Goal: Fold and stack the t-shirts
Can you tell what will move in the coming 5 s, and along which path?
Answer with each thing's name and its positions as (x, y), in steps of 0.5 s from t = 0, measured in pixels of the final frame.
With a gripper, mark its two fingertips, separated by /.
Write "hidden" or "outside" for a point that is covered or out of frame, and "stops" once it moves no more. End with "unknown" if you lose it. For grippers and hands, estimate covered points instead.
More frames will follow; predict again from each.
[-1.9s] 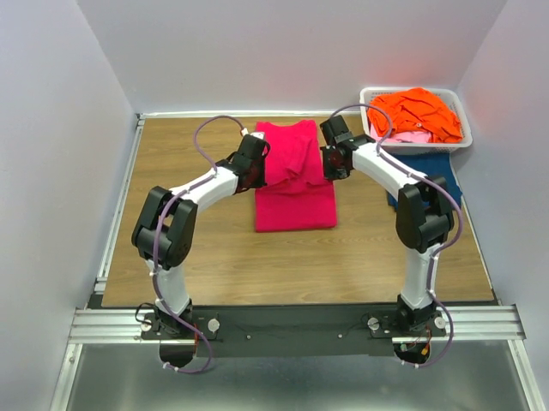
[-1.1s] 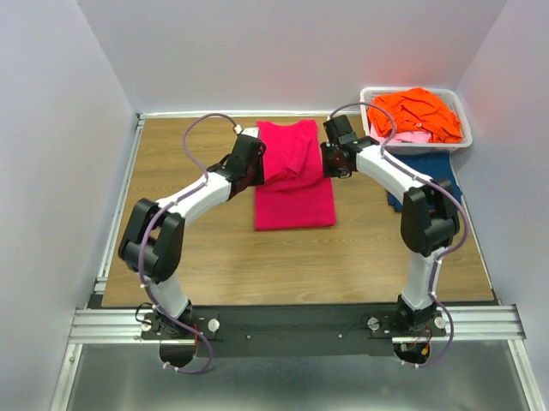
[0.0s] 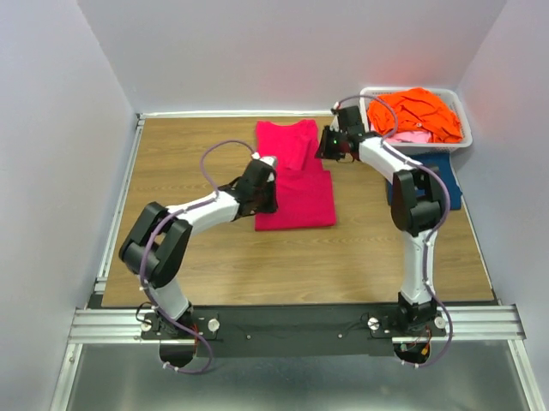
magenta t-shirt: (293, 177) (293, 178) (292, 178) (294, 179) (295, 179) (295, 179) (295, 179) (295, 179) (295, 179) (297, 184) (294, 203)
robot's left gripper: (274, 207)/(277, 207) (264, 179)/(266, 179) (260, 186)/(264, 185) (259, 226)/(262, 225) (268, 215)/(271, 214) (263, 224)/(266, 223) (266, 175)/(269, 174) (257, 186)/(262, 184) (272, 205)/(277, 205) (264, 235)/(267, 236) (250, 260)/(261, 262)
robot's right gripper: (315, 158)/(318, 159) (315, 173)/(319, 174) (314, 191)/(319, 194) (325, 217)/(327, 223) (309, 211)/(312, 216) (300, 217)/(303, 224) (312, 174)/(315, 181) (319, 183)/(324, 191) (312, 205)/(316, 206) (324, 231)/(328, 231) (332, 250)/(342, 250)

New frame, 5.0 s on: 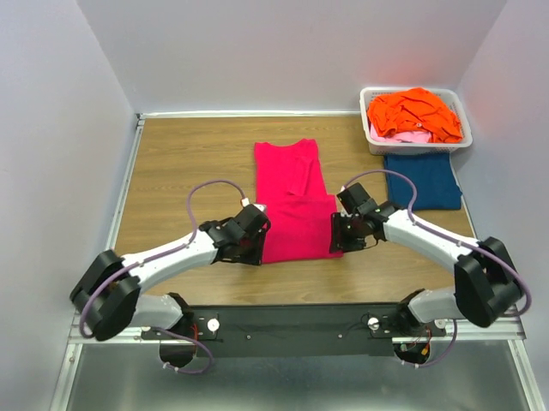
magenta t-shirt: (294, 203) (294, 203) (294, 203) (294, 203) (294, 203) (294, 202) (291, 213) (287, 227) (286, 207) (284, 198) (282, 191)
robot's left gripper: (250, 260)/(261, 262) (245, 254)/(262, 256) (245, 254)/(261, 255) (245, 257)/(261, 258) (250, 255)/(264, 257) (261, 255)/(263, 255) (258, 277)/(258, 277) (258, 266)/(258, 266) (246, 209)/(246, 209) (243, 185)/(243, 185) (246, 174)/(246, 174)
robot's right gripper: (332, 250)/(342, 250) (337, 252)/(350, 252) (334, 255)/(345, 254) (336, 254)/(336, 254) (333, 255)/(333, 255) (333, 255)/(333, 255) (333, 270)/(333, 270) (331, 249)/(331, 249) (320, 186)/(320, 186) (314, 172)/(314, 172) (315, 171)/(315, 171)

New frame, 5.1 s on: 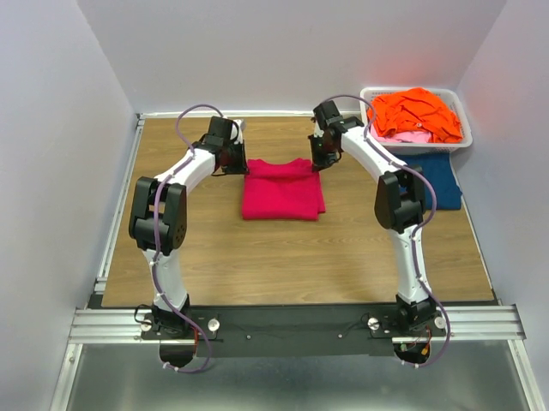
robot's left gripper: (247, 172)/(247, 172) (239, 169)/(249, 168) (263, 164)/(263, 164) (254, 160)/(254, 160) (249, 152)/(254, 151) (253, 167)/(256, 165) (259, 165)/(264, 164) (257, 213)/(260, 211) (234, 186)/(246, 183) (195, 180)/(215, 176) (200, 185)/(220, 183)
robot's right gripper: (314, 171)/(315, 171) (313, 168)/(323, 168) (290, 167)/(295, 168) (297, 160)/(301, 161) (298, 148)/(302, 151) (304, 155)/(309, 159) (308, 162)/(311, 166) (309, 202)/(311, 206) (284, 183)/(287, 186) (257, 196)/(261, 202) (260, 185)/(265, 190)

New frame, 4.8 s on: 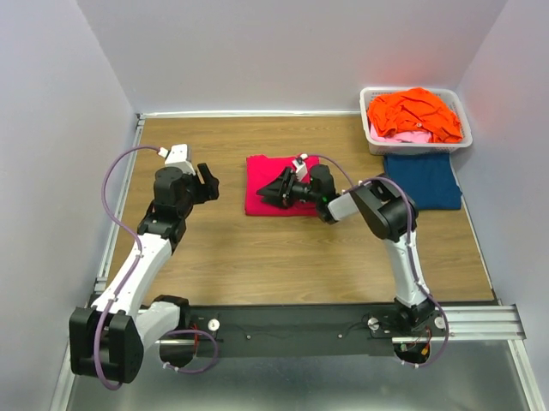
magenta t-shirt: (284, 186) (284, 186) (284, 186) (284, 186) (283, 186) (284, 187) (286, 190) (287, 195) (315, 197) (352, 187) (381, 184)
robot's left gripper: (196, 182)/(216, 180) (242, 188)/(262, 193) (311, 206)/(316, 210) (314, 205)/(320, 212) (315, 212)/(315, 212) (313, 214)/(313, 214) (317, 211)/(317, 211) (320, 204)/(328, 210) (275, 156)/(290, 164) (219, 181)/(236, 185) (216, 174)/(234, 177)
robot's right gripper: (257, 193)/(261, 200) (312, 158)/(325, 164) (349, 183)/(371, 191) (352, 193)/(375, 202) (350, 198)/(373, 206) (336, 197)/(350, 205) (302, 190)/(314, 199) (301, 199)/(301, 199) (333, 200)/(333, 200) (375, 184)/(375, 184) (403, 183)/(403, 183)

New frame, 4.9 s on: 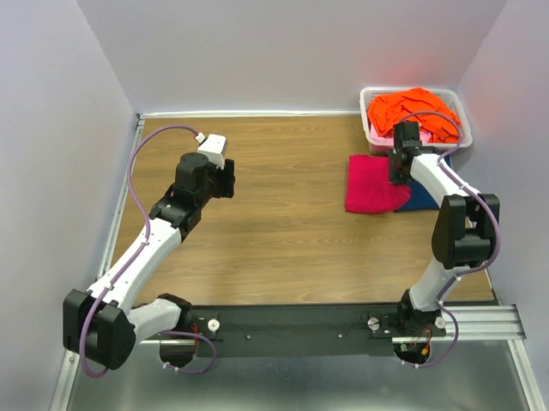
magenta t-shirt: (377, 184) (396, 182) (412, 181) (421, 179) (429, 178) (434, 180) (438, 183) (442, 184) stops
robot's left gripper: (216, 174)/(234, 177) (216, 174)/(233, 177) (216, 174)/(234, 178) (217, 175)/(234, 179) (217, 175)/(234, 179) (218, 176)/(235, 180) (219, 179)/(236, 182) (218, 179)/(235, 182) (192, 163)/(215, 164) (142, 188)/(174, 183) (140, 201)/(168, 192)
robot's right gripper: (399, 183)/(399, 183) (423, 172)/(423, 172) (436, 172)/(436, 172) (448, 169)/(448, 169) (456, 168)/(456, 168) (462, 172)/(462, 172) (463, 184)/(472, 187) (485, 157)/(511, 172) (480, 134)/(512, 155) (461, 176)/(495, 191) (443, 179)/(476, 191)

